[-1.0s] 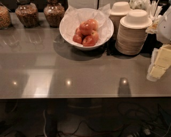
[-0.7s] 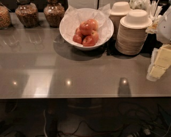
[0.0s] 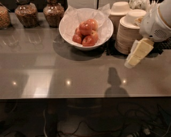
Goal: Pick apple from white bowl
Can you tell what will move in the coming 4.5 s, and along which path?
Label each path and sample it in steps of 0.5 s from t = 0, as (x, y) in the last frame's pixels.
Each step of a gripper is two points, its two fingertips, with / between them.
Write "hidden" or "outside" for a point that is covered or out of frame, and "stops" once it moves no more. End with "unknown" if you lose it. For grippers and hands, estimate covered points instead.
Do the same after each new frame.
robot gripper: (128, 66)/(134, 23) (112, 52)/(124, 13) (99, 42)/(110, 11) (91, 39)/(101, 12) (86, 39)/(96, 14) (84, 39)/(93, 16) (84, 39)/(92, 16) (83, 38)/(91, 18) (84, 36)/(90, 20) (86, 35)/(93, 19)

